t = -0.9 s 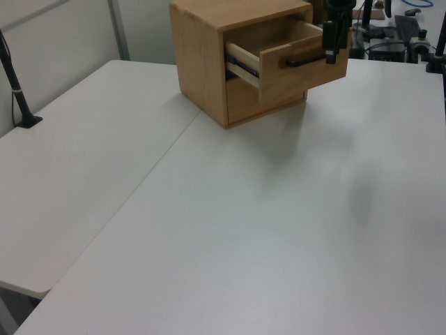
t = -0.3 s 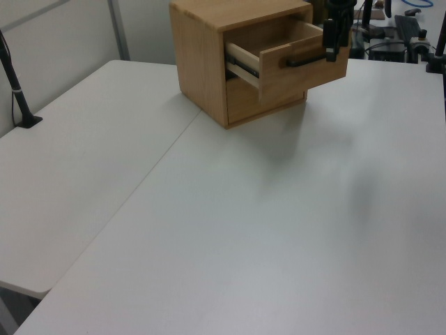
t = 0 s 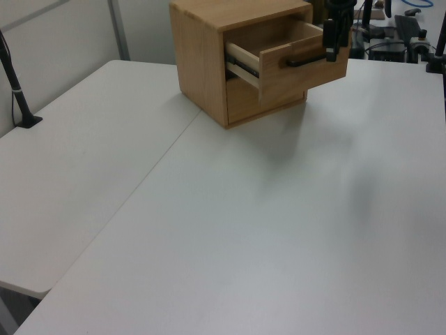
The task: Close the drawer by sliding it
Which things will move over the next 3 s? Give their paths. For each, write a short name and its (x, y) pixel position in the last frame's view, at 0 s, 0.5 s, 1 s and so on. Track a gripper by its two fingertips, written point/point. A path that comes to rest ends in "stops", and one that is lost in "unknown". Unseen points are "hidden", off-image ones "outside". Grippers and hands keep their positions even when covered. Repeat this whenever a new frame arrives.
wooden drawer with black handle: (287, 57) (287, 57) (287, 57) (278, 52) (264, 44) (252, 37) (251, 36)
robot gripper: (331, 61)/(335, 52) (336, 59)/(334, 51) (327, 62)/(322, 56) (308, 62)/(304, 56) (289, 55)/(286, 50) (275, 49)/(272, 45) (272, 48)/(270, 43)

